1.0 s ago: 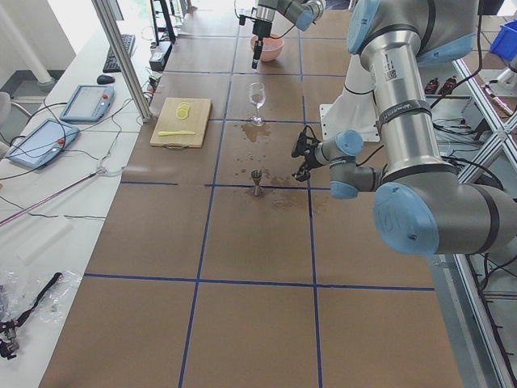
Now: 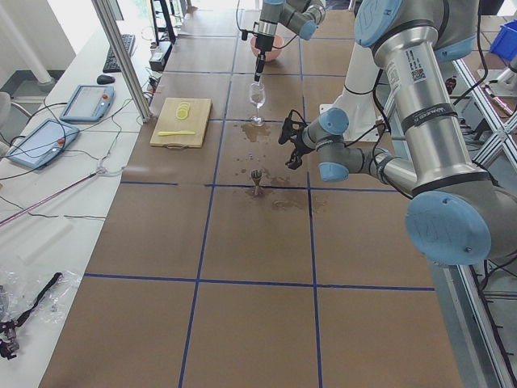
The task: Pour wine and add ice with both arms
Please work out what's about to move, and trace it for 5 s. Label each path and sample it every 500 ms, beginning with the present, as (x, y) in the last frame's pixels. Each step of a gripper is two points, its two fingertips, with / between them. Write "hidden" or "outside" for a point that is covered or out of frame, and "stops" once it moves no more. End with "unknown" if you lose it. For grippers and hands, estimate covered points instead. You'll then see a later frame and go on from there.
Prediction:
robot's left gripper: (288, 164)/(293, 144) (281, 162)/(286, 141) (260, 163)/(268, 144) (215, 151)/(227, 135) (187, 179)/(203, 160) (185, 207)/(200, 184) (189, 237)/(200, 212) (192, 245)/(202, 220) (193, 262)/(203, 235) (208, 279)/(218, 251) (211, 282)/(219, 253)
robot's right gripper: (257, 83)/(257, 82) (256, 81)/(255, 77) (249, 71)/(249, 66) (241, 60)/(240, 53) (235, 47)/(233, 39) (236, 36)/(233, 29) (236, 24)/(234, 18) (238, 14)/(236, 8) (246, 13)/(245, 6) (251, 10)/(251, 4) (256, 8)/(256, 3)

